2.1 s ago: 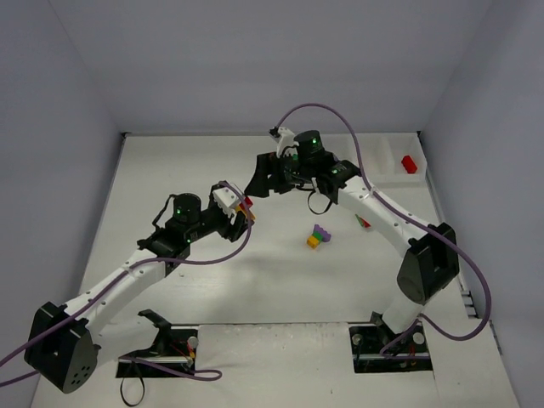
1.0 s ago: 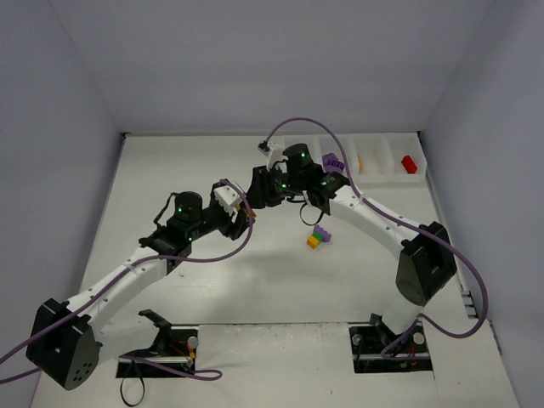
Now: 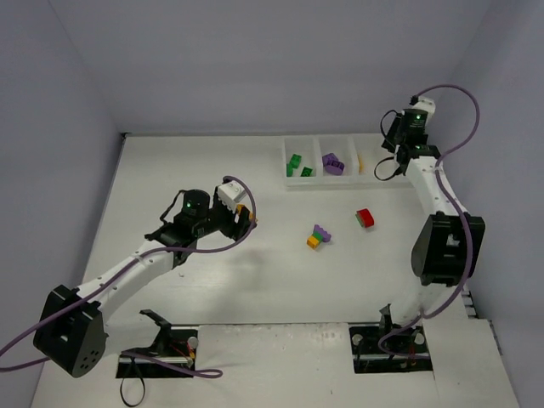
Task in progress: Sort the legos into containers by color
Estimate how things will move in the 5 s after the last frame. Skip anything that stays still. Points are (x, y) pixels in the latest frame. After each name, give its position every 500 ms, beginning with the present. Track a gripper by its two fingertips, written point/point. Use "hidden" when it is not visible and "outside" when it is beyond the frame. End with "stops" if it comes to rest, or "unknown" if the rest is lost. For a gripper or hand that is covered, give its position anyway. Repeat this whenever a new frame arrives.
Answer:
large yellow lego: (246, 212) (246, 212) (246, 207) (246, 202) (272, 188) (299, 174) (338, 160) (358, 164) (372, 167) stops
robot's left gripper: (244, 211)/(255, 222) (244, 211)/(256, 222) (246, 208)/(257, 219) (244, 196)/(256, 209) (246, 196)/(257, 209) (245, 195)/(259, 210) (229, 203)/(252, 214) (249, 214)/(267, 221) (295, 220)/(313, 230) (313, 240)/(325, 249) (311, 242)/(321, 250)
robot's right gripper: (390, 140)/(397, 142) (398, 150)/(411, 156) (370, 140)/(388, 147) (258, 186)/(274, 182) (242, 205)/(255, 200) (244, 204)/(249, 203) (339, 154)/(346, 156) (364, 157)/(375, 160) (365, 150)/(384, 157) (363, 170)/(381, 179) (356, 182)/(374, 190)

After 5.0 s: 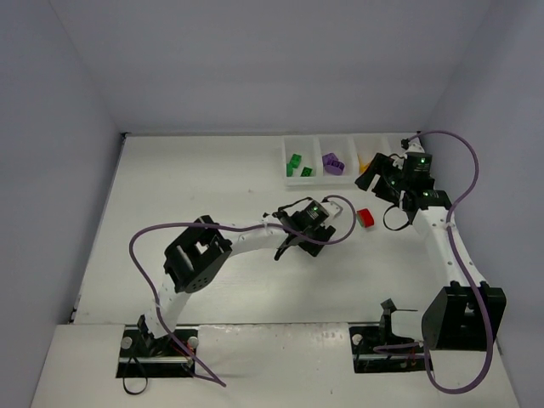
purple lego: hidden (321, 235) (288, 208) (272, 213) (271, 211) (278, 203) (321, 158) (337, 155) (340, 159) stops
small green lego: hidden hidden hidden hidden (265, 218) (266, 218) (263, 222) (262, 219) (264, 210) (267, 206) (270, 204)
robot's left gripper: (311, 241)/(321, 250) (312, 241)/(316, 245) (279, 213)/(283, 218) (262, 221)/(267, 225) (262, 218)/(267, 223) (263, 219)/(267, 223) (259, 227)/(264, 231) (258, 221)/(263, 225) (261, 212)/(265, 216) (267, 205)/(272, 209) (267, 204)/(272, 209)
robot's right gripper: (356, 182)/(374, 190) (350, 185)/(368, 192) (299, 194)/(313, 196) (269, 203)/(280, 202) (263, 212)/(267, 211) (270, 206)/(274, 205) (315, 157)/(321, 157) (331, 152)/(340, 153) (318, 143)/(334, 145) (263, 199)/(276, 197) (263, 199)/(269, 198)

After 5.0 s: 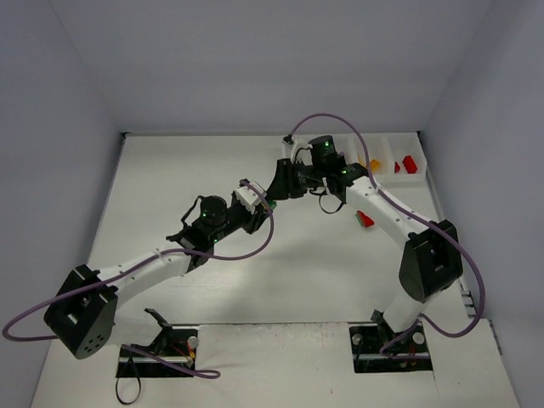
small green lego: (270, 204) (271, 204) (291, 179) (298, 151) (298, 167) hidden hidden (298, 167) stops
small yellow lego: hidden hidden (257, 224) (256, 224) (256, 224) (261, 211) hidden (266, 208) (321, 176) hidden (379, 171)
robot's left gripper: (267, 204)/(272, 209) (267, 204)/(272, 209) (262, 216)/(267, 220) (257, 222)/(262, 226) (256, 220)/(261, 224) (261, 208)/(266, 212) (266, 203)/(270, 208) (266, 204)/(270, 209) (249, 198)/(269, 212) (238, 214)/(261, 223) (240, 217)/(263, 226)
robot's right gripper: (263, 198)/(268, 197) (263, 202)/(268, 201) (280, 185)/(284, 185) (294, 144)/(300, 144) (288, 156)/(305, 156) (283, 164)/(295, 162) (258, 206)/(266, 202) (259, 208)/(262, 207) (308, 173)/(314, 173) (367, 144)/(373, 146) (366, 147)/(380, 150)

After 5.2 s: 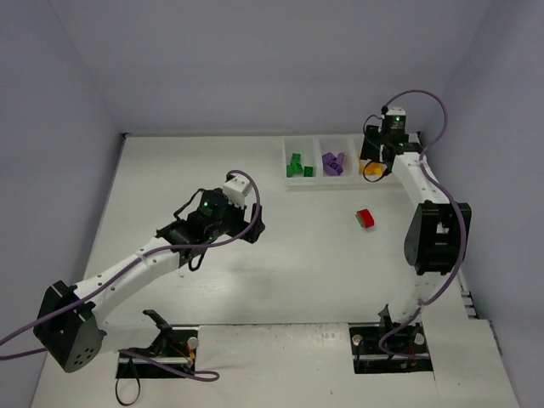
large rounded red lego: (366, 218) (366, 218) (366, 218) (362, 218) (344, 210) (300, 191) (295, 193) (294, 195) (292, 197) (292, 197) (303, 184)
long green lego: (360, 220) (360, 220) (360, 220) (357, 218) (338, 210) (292, 192) (286, 196) (286, 198) (283, 199) (283, 199) (282, 205)
robot's left gripper: (242, 215)/(264, 225) (245, 212)/(266, 224) (243, 215)/(265, 227) (243, 214)/(264, 226) (248, 212)/(268, 225) (264, 190)/(276, 212) (276, 194)/(281, 216) (287, 195)/(289, 210) (291, 196)/(292, 206) (291, 199)/(291, 204) (288, 206)/(289, 211)
robot's right gripper: (364, 153)/(379, 156) (359, 210)/(373, 213) (358, 212)/(369, 213) (357, 216)/(365, 217) (340, 204)/(346, 204) (299, 189)/(301, 185) (296, 194)/(296, 190) (295, 197)/(294, 192) (293, 199)/(292, 194) (293, 198)/(292, 193) (301, 188)/(301, 183)

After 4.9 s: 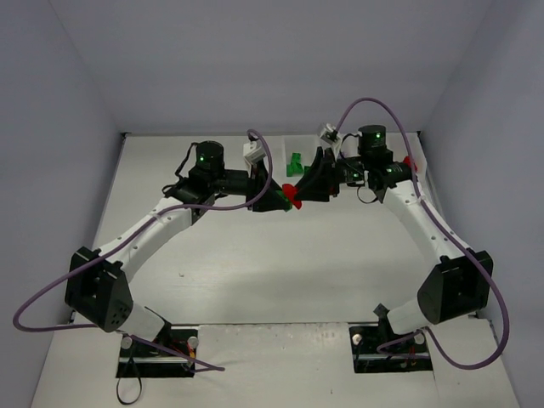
large rounded red lego: (292, 196) (344, 149) (408, 161) (406, 165) (404, 166) (404, 167) (404, 167) hidden (404, 167) stops
long green lego: (284, 200) (277, 221) hidden hidden (286, 159) hidden (309, 167) stops
robot's left gripper: (290, 201)/(290, 205) (281, 222)/(282, 226) (268, 222)/(272, 225) (266, 206)/(270, 208) (285, 161)/(289, 163) (300, 141)/(305, 143) (290, 137)/(309, 143) (216, 145)/(245, 149) (184, 206)/(213, 207) (175, 209)/(204, 206) (170, 213)/(200, 209)
robot's right gripper: (294, 196)/(293, 191) (344, 148)/(349, 146) (406, 146)/(412, 148) (398, 146)/(414, 150) (395, 134)/(411, 144) (360, 182)/(374, 190) (356, 182)/(377, 190) (364, 177)/(391, 182) (368, 187)/(399, 189) (360, 194)/(393, 194) (361, 198)/(394, 197)

